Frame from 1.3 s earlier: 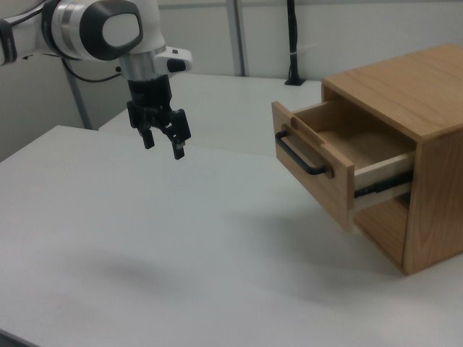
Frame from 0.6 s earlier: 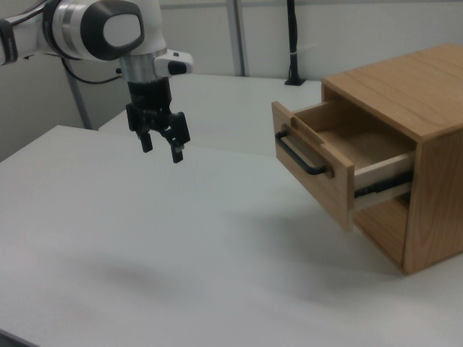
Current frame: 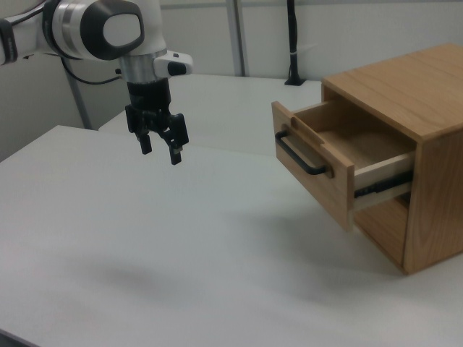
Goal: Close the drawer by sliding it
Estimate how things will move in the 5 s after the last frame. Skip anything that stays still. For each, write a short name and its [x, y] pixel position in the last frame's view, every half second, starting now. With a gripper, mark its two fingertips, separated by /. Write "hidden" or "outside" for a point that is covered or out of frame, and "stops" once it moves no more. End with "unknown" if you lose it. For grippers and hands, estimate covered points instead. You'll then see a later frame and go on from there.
wooden drawer with black handle: [347, 153] [347, 153] [347, 153] [347, 153] [352, 152] [364, 148] [381, 141] [399, 134] stops
gripper: [177, 163]/[150, 154] [167, 163]/[157, 158] [186, 163]/[182, 160] [240, 172]/[236, 167] [276, 177]/[273, 173] [307, 169]/[304, 164] [339, 158]/[335, 152] [352, 160]/[347, 154] [349, 152]/[343, 146] [257, 150]/[249, 143] [174, 147]/[146, 138]

